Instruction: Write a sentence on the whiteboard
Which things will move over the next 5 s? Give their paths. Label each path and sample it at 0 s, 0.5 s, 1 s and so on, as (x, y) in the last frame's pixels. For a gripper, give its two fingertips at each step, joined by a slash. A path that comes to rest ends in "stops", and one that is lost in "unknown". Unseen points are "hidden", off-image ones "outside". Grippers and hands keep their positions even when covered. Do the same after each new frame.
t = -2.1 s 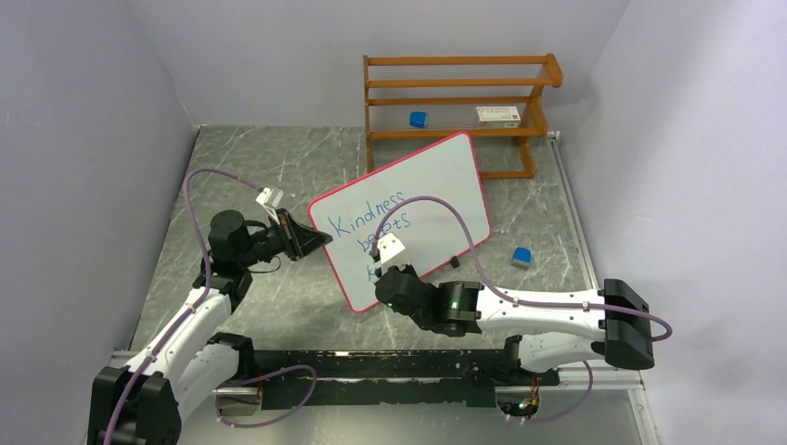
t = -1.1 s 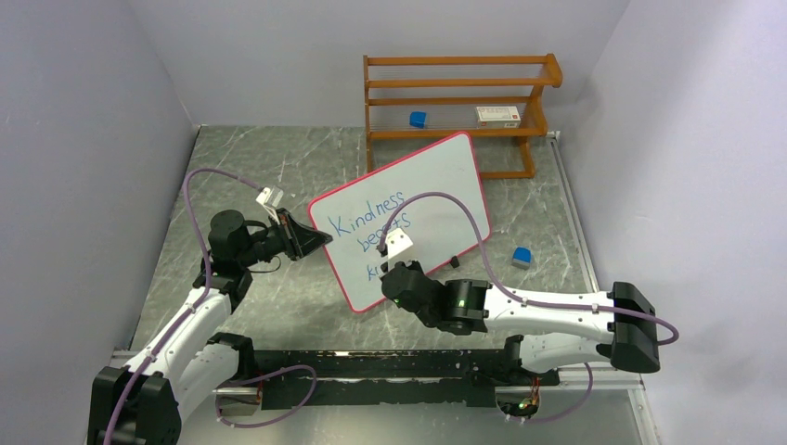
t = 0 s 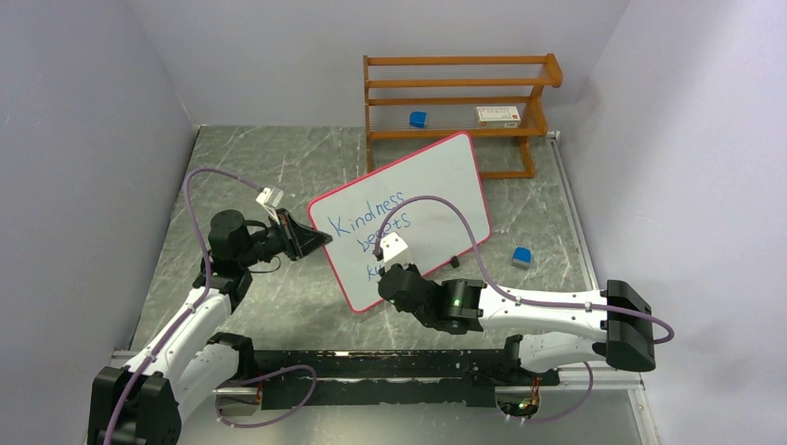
white marker pen: (389, 277) (392, 274) (395, 270) (397, 270) stops
robot's right gripper: (391, 282)/(393, 280) (391, 278)/(394, 277) (394, 274)/(397, 272) (396, 276)/(399, 275) stops

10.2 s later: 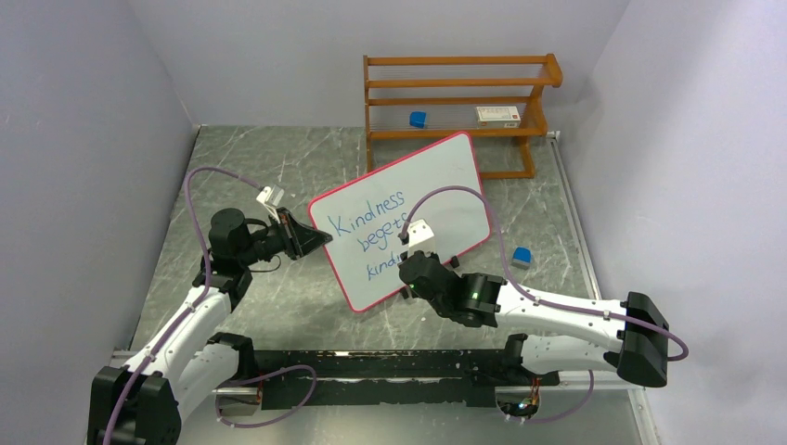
white marker pen: (412, 264) (415, 262) (418, 262) (424, 262) stops
robot's right gripper: (409, 268)/(412, 267) (411, 264)/(414, 263) (414, 267)/(417, 266) (418, 265)/(420, 264) (421, 262)/(423, 261) (418, 262)/(421, 261) (419, 261)/(421, 261) (422, 259)/(425, 258) (420, 257)/(423, 256) (418, 261)/(421, 260) (421, 265)/(423, 264)

